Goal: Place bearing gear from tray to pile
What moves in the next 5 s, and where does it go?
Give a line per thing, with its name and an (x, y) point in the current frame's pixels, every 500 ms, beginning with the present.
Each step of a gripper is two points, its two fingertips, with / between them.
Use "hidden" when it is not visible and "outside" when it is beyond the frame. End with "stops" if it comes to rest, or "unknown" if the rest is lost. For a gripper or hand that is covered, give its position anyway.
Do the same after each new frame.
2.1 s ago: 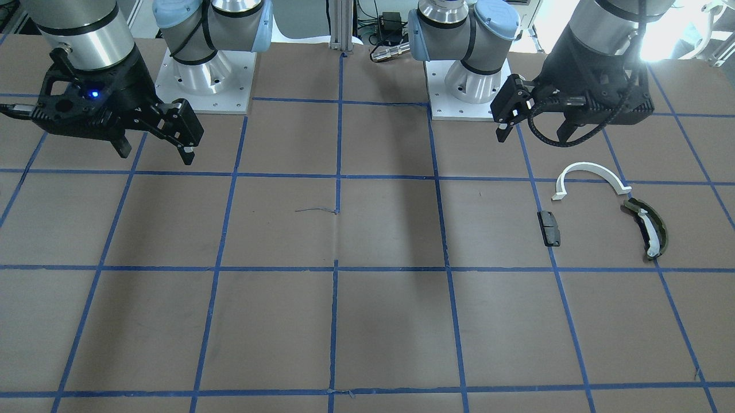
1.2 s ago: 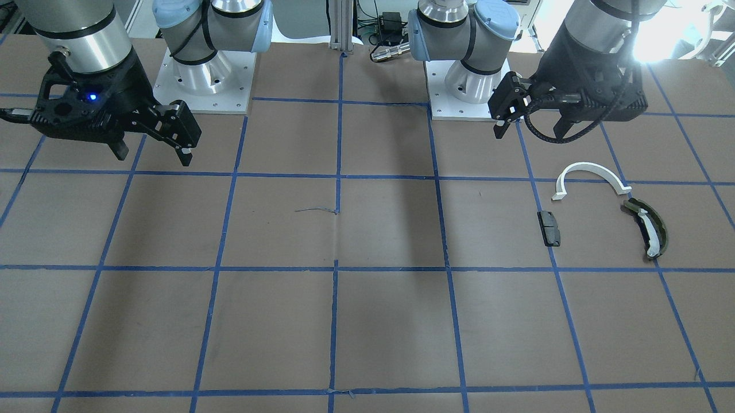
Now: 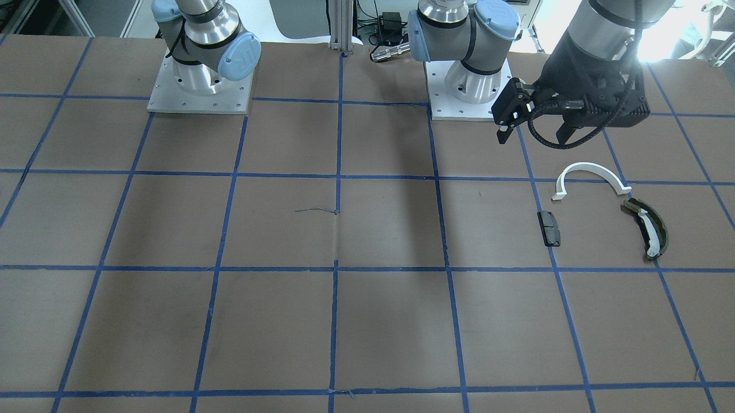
robot's right gripper: outside outside outside outside outside outside outside (5, 257)/outside (147, 272)/(133, 276) (293, 263)/(281, 264) (335, 258)/(324, 258)

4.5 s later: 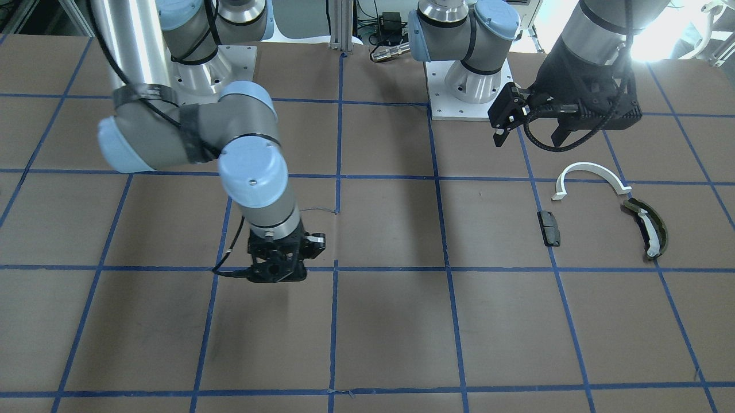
robot's left gripper: (551, 143)/(498, 143) (551, 143)/(498, 143) (551, 144)/(499, 144) (526, 158)/(477, 157) (426, 207)/(379, 209) (364, 242)/(321, 248) (349, 258)/(308, 265) (342, 259)/(304, 266) (338, 254)/(308, 260) (336, 258)/(318, 261) (334, 259)/(323, 261)
robot's right gripper: (298, 262)/(286, 263) (335, 258)/(324, 258) (303, 267)/(268, 269) (139, 273)/(84, 280) outside outside outside outside outside outside outside

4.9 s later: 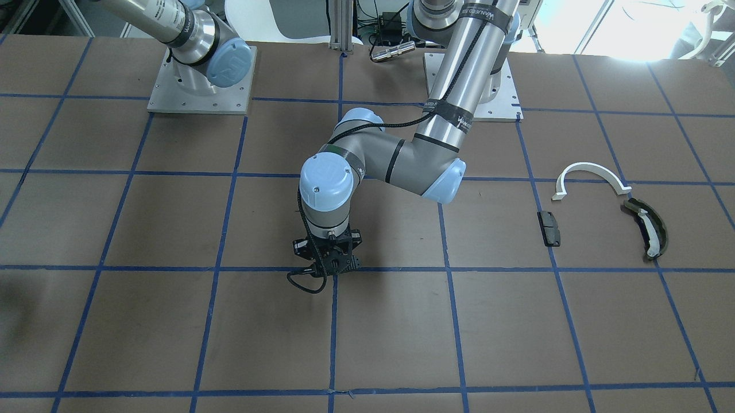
robot's left gripper: (335, 259)/(322, 261) (346, 261)/(335, 263) (450, 258)/(438, 258) (545, 242)/(533, 241) (592, 224)/(582, 223) (598, 232)/(588, 231) (623, 242)/(594, 237) (589, 249)/(547, 242) (470, 244)/(426, 243) (408, 253)/(367, 254) (388, 257)/(347, 260)
robot's right gripper: outside outside (105, 281)/(90, 283) (282, 271)/(270, 270) (357, 265)/(346, 263) (349, 271)/(328, 268) (298, 243)/(244, 241) (229, 163)/(163, 170) (217, 149)/(151, 155) stops

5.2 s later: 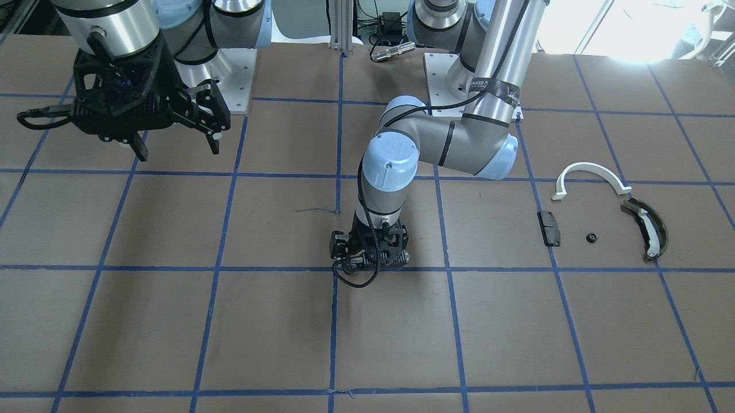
small black bearing gear: (348, 270) hidden hidden hidden hidden hidden hidden hidden hidden hidden (601, 230)
robot's left gripper: (384, 260)/(345, 264) (376, 267)/(342, 270) (365, 269)/(342, 271) (362, 268)/(342, 270) (354, 262)/(344, 263) (402, 265)/(391, 265) (539, 255)/(528, 256) (609, 223)/(599, 223) (617, 217)/(608, 217) (608, 224)/(600, 223) (604, 228)/(596, 227)

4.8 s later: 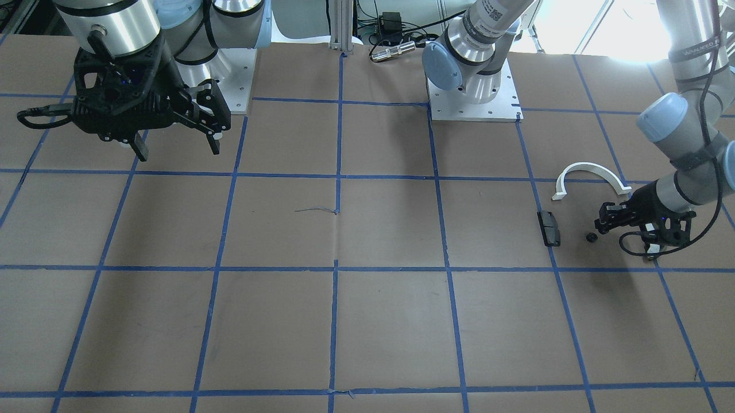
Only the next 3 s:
robot's left gripper: (604, 227)/(596, 226) (606, 229)/(598, 228) (611, 232)/(595, 230) (616, 226)/(593, 225) (579, 199)/(547, 202) (520, 168)/(478, 169) (517, 139)/(471, 139)

